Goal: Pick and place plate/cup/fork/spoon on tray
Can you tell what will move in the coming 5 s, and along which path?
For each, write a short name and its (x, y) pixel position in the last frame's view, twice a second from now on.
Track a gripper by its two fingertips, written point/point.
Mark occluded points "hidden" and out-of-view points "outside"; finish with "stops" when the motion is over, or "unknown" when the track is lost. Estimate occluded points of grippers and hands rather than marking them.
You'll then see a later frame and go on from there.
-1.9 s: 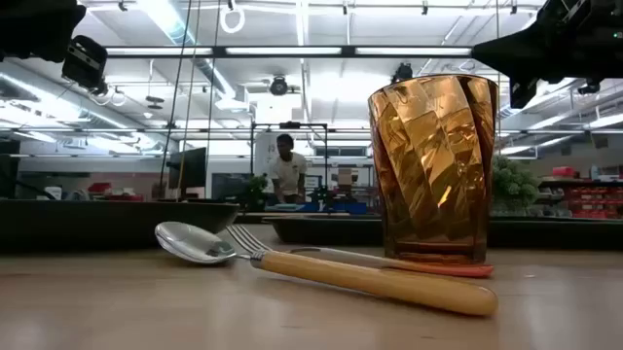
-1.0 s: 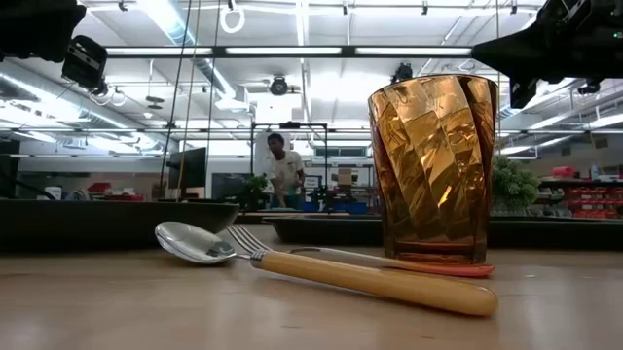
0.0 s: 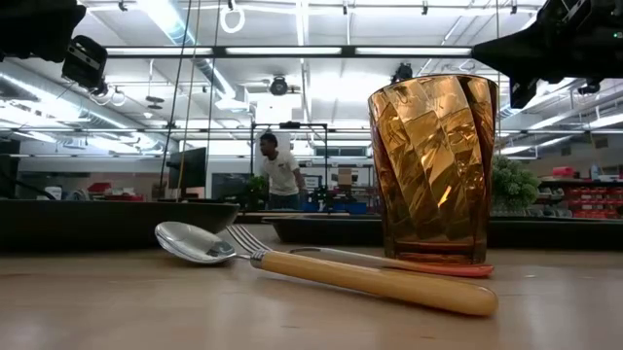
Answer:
left gripper: (86, 10)/(78, 8) (89, 10)/(81, 8) (89, 10)/(81, 8) (101, 4)/(94, 3) (137, 34)/(131, 31) (180, 63)/(175, 59) (219, 75)/(215, 71) (259, 87)/(255, 83) (337, 85)/(338, 77) (378, 84)/(371, 108) (400, 98)/(384, 117)

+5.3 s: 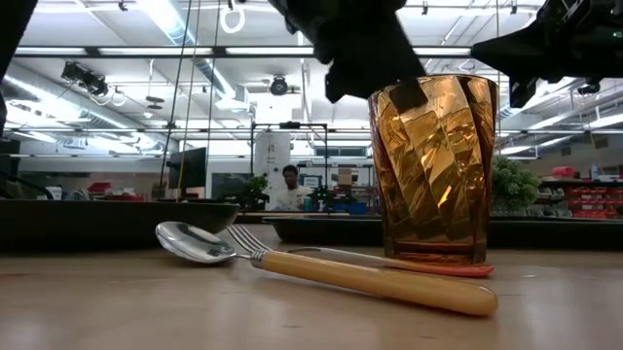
amber faceted cup: (433, 169) (427, 169) (418, 168) (464, 80) (448, 139) (461, 176) (448, 187) (447, 190) (450, 191) (453, 191) (456, 191)
left gripper: (414, 106)/(391, 122) (412, 125)/(393, 137) (397, 132)/(391, 133) (455, 60)/(447, 64) (421, 127)/(416, 129) (447, 158)/(439, 162) (435, 167)/(429, 169) (438, 167)/(427, 170) (437, 155)/(424, 160) (422, 155)/(413, 159) (416, 183)/(409, 185)

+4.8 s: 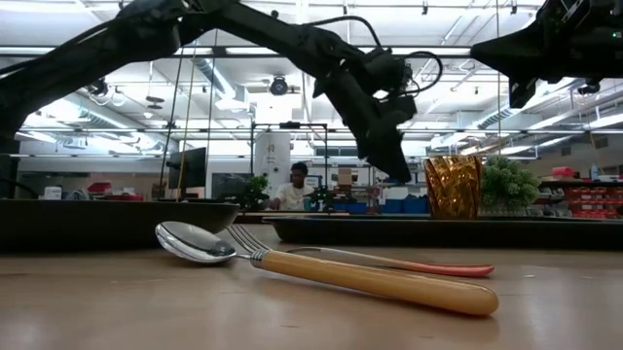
amber faceted cup: (453, 191) (462, 191) (471, 191) (478, 191) (482, 191) (484, 191) (489, 191) (492, 192) (501, 192) (511, 192) (514, 192)
left gripper: (409, 179)/(401, 182) (427, 189)/(421, 190) (445, 200)/(440, 199) (459, 199)/(455, 197) (467, 180)/(463, 180) (469, 198)/(464, 196) (481, 220)/(475, 218) (481, 220)/(475, 219) (488, 208)/(483, 206) (497, 208)/(491, 206) (504, 188)/(498, 187)

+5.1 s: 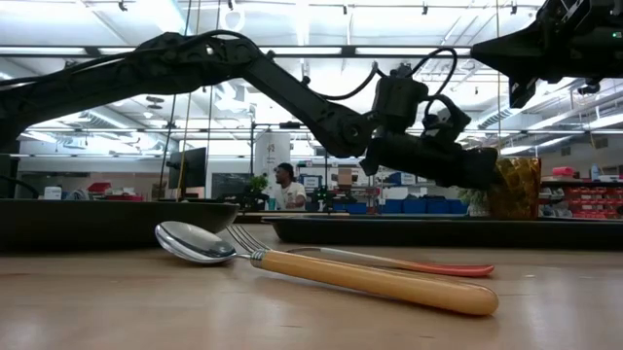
left gripper: (505, 183)/(499, 183) (496, 195)/(491, 194) (504, 198)/(497, 195) (511, 201)/(503, 196) (512, 193)/(503, 189) (503, 171)/(494, 170) (479, 158)/(473, 158) (480, 173)/(474, 172) (491, 193)/(485, 192) (492, 195)/(486, 194) (494, 189)/(488, 188)

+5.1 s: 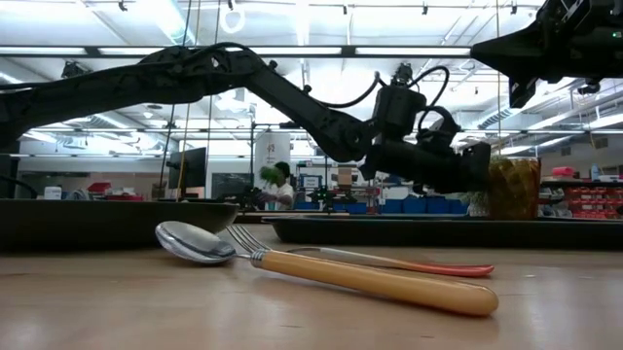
black round plate: (97, 226) (97, 226) (97, 226) (97, 226) (97, 226) (97, 226) (97, 226) (97, 226) (97, 226) (97, 226) (99, 205)
left gripper: (494, 188)/(489, 187) (467, 161)/(462, 160) (400, 151)/(396, 150) (307, 152)/(302, 151) (213, 153)/(209, 152) (166, 161)/(161, 160) (135, 176)/(131, 175) (123, 194)/(119, 191) (124, 206)/(120, 202) (117, 220)/(115, 215) (119, 206)/(118, 201)

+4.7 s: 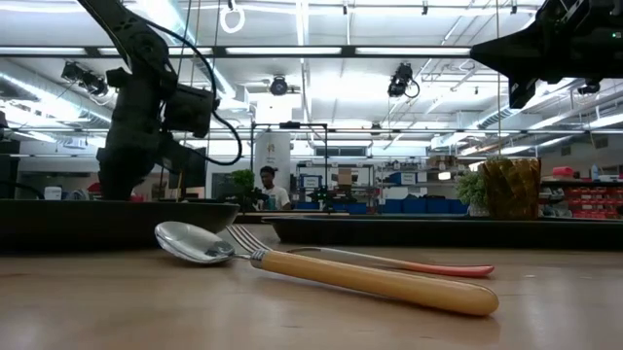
black round plate: (97, 226) (99, 192) (125, 166) (241, 173) (358, 180) (432, 182) (461, 194) (467, 219) (478, 219) (501, 220) (526, 221)
left gripper: (114, 226)/(113, 221) (122, 193)/(121, 188) (145, 167)/(144, 163) (230, 173)/(228, 169) (315, 179)/(311, 176) (368, 184)/(363, 183) (383, 183)/(378, 183) (374, 178)/(369, 180) (371, 204)/(367, 204) (386, 217)/(381, 215) (392, 207)/(388, 205)

